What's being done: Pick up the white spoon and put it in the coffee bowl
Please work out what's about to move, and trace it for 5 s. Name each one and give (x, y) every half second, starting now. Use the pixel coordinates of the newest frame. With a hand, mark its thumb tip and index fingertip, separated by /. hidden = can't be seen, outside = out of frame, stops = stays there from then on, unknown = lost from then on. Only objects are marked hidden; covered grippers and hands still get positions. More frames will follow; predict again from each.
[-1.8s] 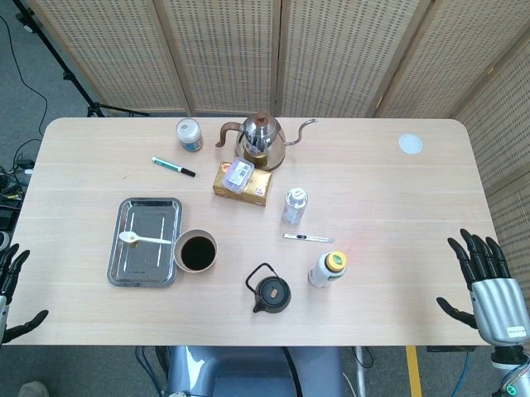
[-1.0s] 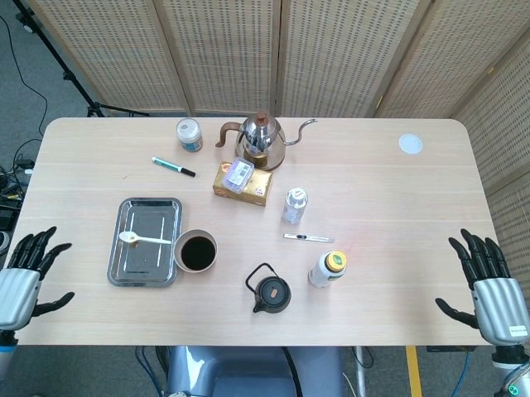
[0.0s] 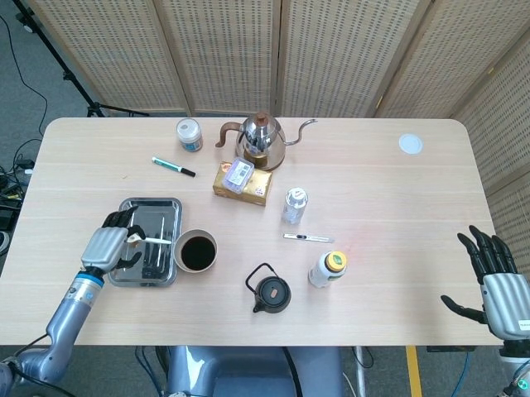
white plastic spoon: (143, 239) (143, 239) (143, 239) (143, 239) (143, 239) (144, 239) (143, 236) (140, 232) (143, 229) (160, 236) (178, 239)
left robot hand: (141, 253)/(144, 238) (146, 251)/(150, 236) (153, 249)/(156, 233) (162, 248)/(164, 234) (162, 247)/(164, 234) (163, 246)/(165, 235) (160, 244)/(162, 233) (156, 241)/(158, 232) (160, 239)/(161, 232) (174, 245)/(175, 238) (190, 248)/(191, 241)

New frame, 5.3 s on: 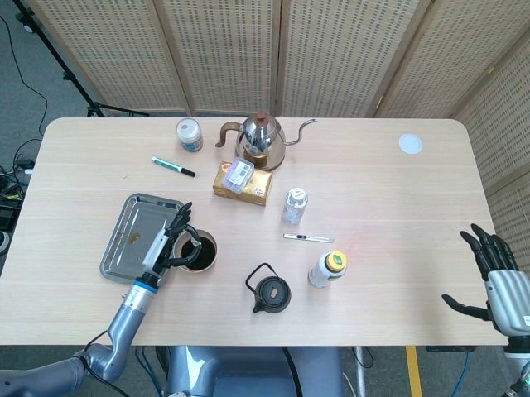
white plastic spoon: (187, 238) (193, 242) (198, 244) (199, 250) (197, 246) (201, 243) (205, 250) (198, 251) (200, 247) (207, 249) (204, 253)
left robot hand: (199, 246)/(199, 240) (204, 246)/(203, 239) (209, 250)/(209, 243) (209, 256)/(208, 250) (207, 253)/(206, 246) (212, 250)/(212, 243) (216, 257)/(215, 251) (206, 258)/(205, 251) (209, 253)/(208, 247) (219, 255)/(218, 249) (213, 261)/(212, 254)

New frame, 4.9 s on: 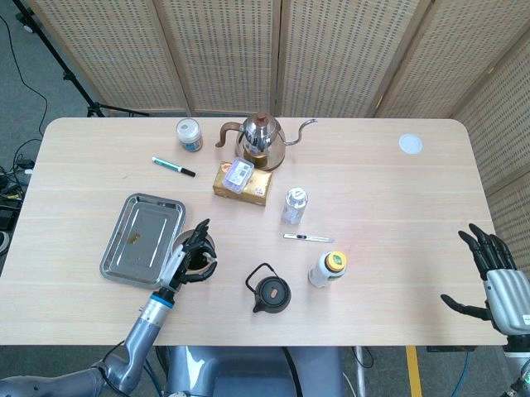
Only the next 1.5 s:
white plastic spoon: (205, 255) (198, 246) (203, 248) (208, 249)
left robot hand: (215, 263)/(214, 256) (205, 252)/(205, 246) (212, 257)/(211, 250) (215, 261)/(209, 228)

